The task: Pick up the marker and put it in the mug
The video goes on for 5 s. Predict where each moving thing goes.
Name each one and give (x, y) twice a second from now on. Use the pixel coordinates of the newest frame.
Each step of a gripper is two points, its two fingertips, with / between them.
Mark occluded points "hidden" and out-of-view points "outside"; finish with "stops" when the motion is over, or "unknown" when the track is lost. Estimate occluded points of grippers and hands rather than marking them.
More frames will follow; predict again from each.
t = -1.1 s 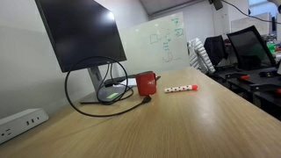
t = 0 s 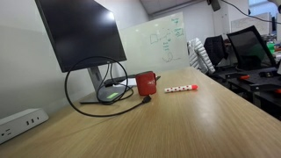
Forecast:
white marker with red dots: (181, 89) (181, 89) (181, 89) (181, 89) (182, 89) (179, 84) (175, 75) (175, 65) (170, 56) (161, 48) (152, 51)
gripper: (217, 10)/outside (198, 44)/(199, 39) (182, 70)/(183, 73) (177, 83)/(177, 89) (176, 89)/(176, 92) (177, 91)/(177, 93) (170, 81)/(171, 82) (171, 66)/(174, 65) (168, 61)/(172, 59) (158, 49)/(163, 47) (149, 53)/(154, 52)

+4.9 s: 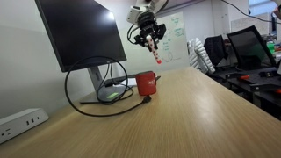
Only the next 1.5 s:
white marker with red dots: (154, 50) (140, 57) (137, 62) (136, 66)
gripper: (151, 50)/(156, 49) (137, 59)/(141, 57) (133, 63)/(137, 62) (134, 68)/(138, 67)

